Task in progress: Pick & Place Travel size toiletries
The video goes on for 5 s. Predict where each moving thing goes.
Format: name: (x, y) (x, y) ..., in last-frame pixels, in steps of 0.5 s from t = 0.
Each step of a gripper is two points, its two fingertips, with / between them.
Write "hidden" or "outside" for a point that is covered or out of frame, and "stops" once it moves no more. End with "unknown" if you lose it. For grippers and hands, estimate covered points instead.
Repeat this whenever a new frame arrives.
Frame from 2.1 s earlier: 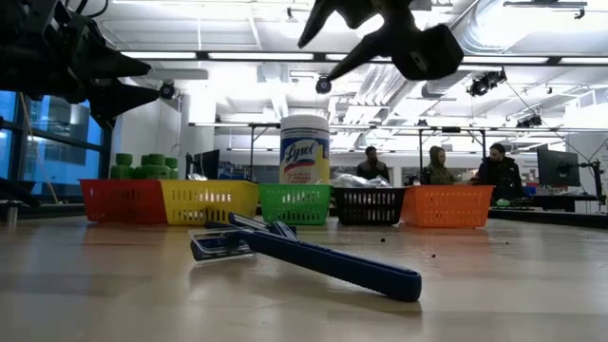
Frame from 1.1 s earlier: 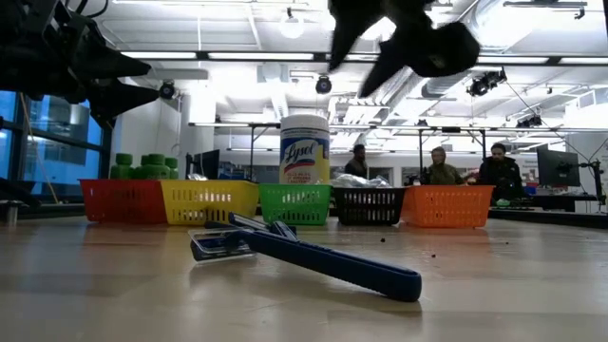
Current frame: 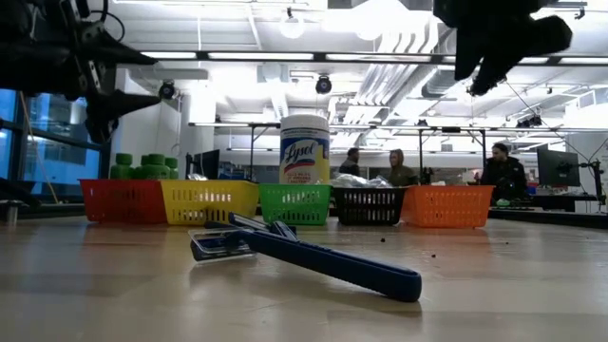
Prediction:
blue disposable razor: (236, 223) (236, 223) (236, 223) (236, 223) (236, 223) (236, 223) (236, 223) (236, 223) (234, 222) (228, 211) (226, 147)
robot's left gripper: (158, 105)/(154, 71) (180, 92)/(177, 55) (194, 144)/(203, 115) (210, 175)/(238, 147) (218, 215)/(255, 193) (213, 242)/(254, 220) (226, 242)/(266, 218) (231, 241)/(252, 229) (236, 239)/(245, 234) (235, 231)/(236, 230) (256, 138)/(257, 137)
robot's right gripper: (461, 85)/(478, 95) (479, 99)/(494, 110) (476, 85)/(490, 96) (482, 82)/(495, 92) (481, 81)/(494, 92) (481, 81)/(493, 92) (481, 81)/(494, 92) (482, 82)/(494, 92) (483, 82)/(495, 92) (486, 83)/(498, 93) (488, 79)/(497, 90)

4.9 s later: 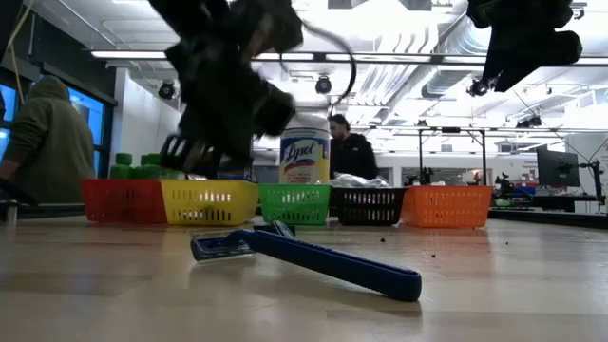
blue disposable razor: (211, 163) (286, 84) (334, 29) (342, 12) (347, 6) (349, 7) (350, 8) (355, 20) (367, 43) (404, 100) (434, 148)
robot's left gripper: (241, 167)/(242, 165) (325, 36)/(326, 35) outside outside outside outside outside outside (302, 21)/outside (282, 70)/(293, 33) (279, 69)/(292, 31)
robot's right gripper: (488, 82)/(499, 93) (467, 68)/(461, 77) (401, 57)/(392, 59) (377, 34)/(370, 29) outside (346, 3)/outside (335, 4)/outside (335, 6)/(333, 4) (357, 50)/(355, 48) (421, 126)/(421, 126) (438, 161)/(441, 162)

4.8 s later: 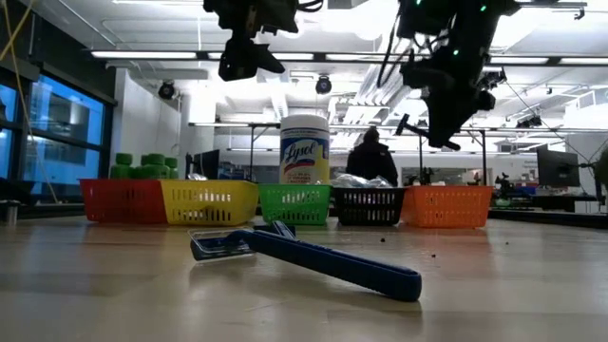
blue disposable razor: (427, 134) (441, 174) (443, 213) stops
robot's left gripper: (281, 72)/(293, 35) (274, 56)/(286, 17) (269, 55)/(280, 17) (264, 55)/(278, 17) (251, 42)/outside (255, 42)/outside (275, 118)/(240, 98) (289, 188)/(222, 187) (287, 229)/(222, 246) (294, 239)/(241, 254) (282, 244)/(225, 257)
robot's right gripper: (433, 147)/(435, 147) (447, 175)/(450, 176) (443, 170)/(453, 173) (440, 118)/(450, 127) (443, 91)/(452, 103) (452, 71)/(460, 86) (453, 61)/(461, 77) (451, 62)/(459, 79) stops

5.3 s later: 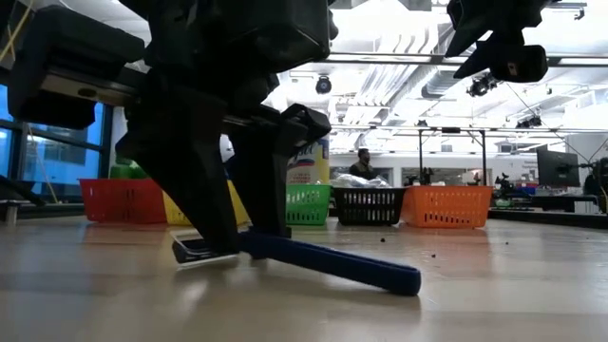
blue razor with clear cap: (296, 258) (266, 248) (252, 244) (263, 210) (275, 176) (287, 144) (301, 126) (315, 107) (332, 93) (337, 89) (336, 87)
blue disposable razor: (272, 231) (262, 227) (285, 230) stops
robot's left gripper: (272, 247)/(233, 255) (252, 253)/(220, 259) (249, 243)/(218, 249) (231, 270)/(208, 275) (210, 217)/(204, 217) (276, 149)/(275, 148) (289, 125)/(288, 125) (301, 119)/(301, 119) (322, 106)/(322, 105) (329, 100)/(329, 99) (329, 99)/(329, 98)
robot's right gripper: (448, 61)/(456, 78) (448, 61)/(456, 78) (448, 61)/(456, 78) (448, 61)/(456, 78) (447, 53)/(453, 70) (426, 14)/(419, 37) (377, 57)/(375, 80) (356, 58)/(354, 89) (345, 75)/(346, 98) (338, 80)/(339, 91) (340, 83)/(340, 86)

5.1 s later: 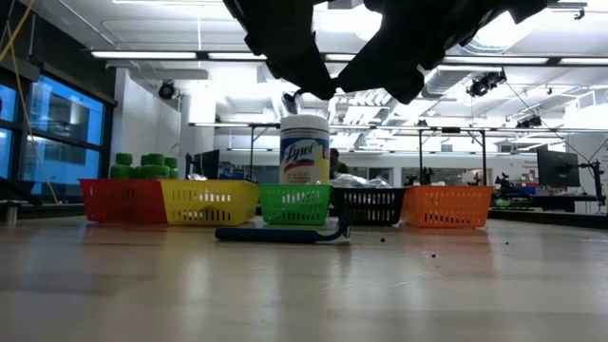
blue razor with clear cap: (335, 86) (355, 107) (429, 115) (439, 152) (440, 173) (441, 202) (441, 214) stops
robot's left gripper: (329, 99)/(330, 96) (303, 114)/(302, 101) (270, 84)/(272, 67) (271, 83)/(275, 65) (271, 83)/(276, 65) (269, 86)/(276, 67) (260, 144)/(252, 138) (246, 217)/(218, 221) (248, 233)/(222, 240) (244, 241)/(229, 245) (232, 262)/(217, 267)
robot's right gripper: (340, 82)/(340, 85) (359, 102)/(359, 105) (425, 114)/(426, 115) (437, 150)/(439, 150) (436, 164)/(441, 165) (423, 153)/(439, 160) (426, 128)/(436, 140) (426, 118)/(435, 131) stops

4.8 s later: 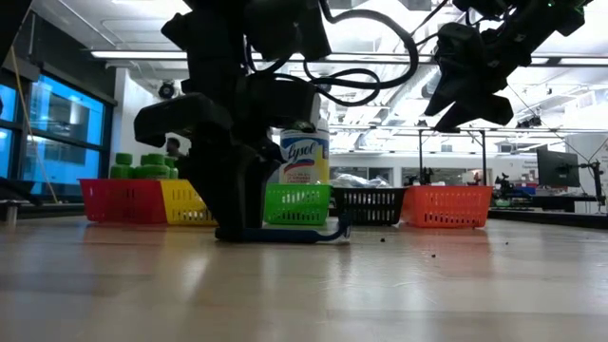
blue disposable razor: (283, 233) (283, 233) (273, 236) (266, 237) (273, 229) (325, 177) (370, 124) (388, 88) (397, 56) stops
robot's left gripper: (238, 256)/(223, 261) (220, 275)/(204, 281) (209, 280)/(204, 282) (193, 278)/(191, 279) (230, 242)/(228, 242) (284, 199)/(283, 199) (338, 143)/(339, 142) (366, 102)/(366, 101) (378, 75)/(378, 75) (377, 73)/(378, 72) (356, 91)/(360, 77)
robot's right gripper: (425, 117)/(434, 130) (425, 117)/(434, 130) (425, 117)/(434, 130) (425, 114)/(434, 128) (438, 78)/(434, 100) (444, 102)/(440, 118) (434, 103)/(432, 119) (411, 63)/(410, 84) (396, 42)/(396, 59) (395, 48)/(395, 52) (394, 50)/(394, 52)

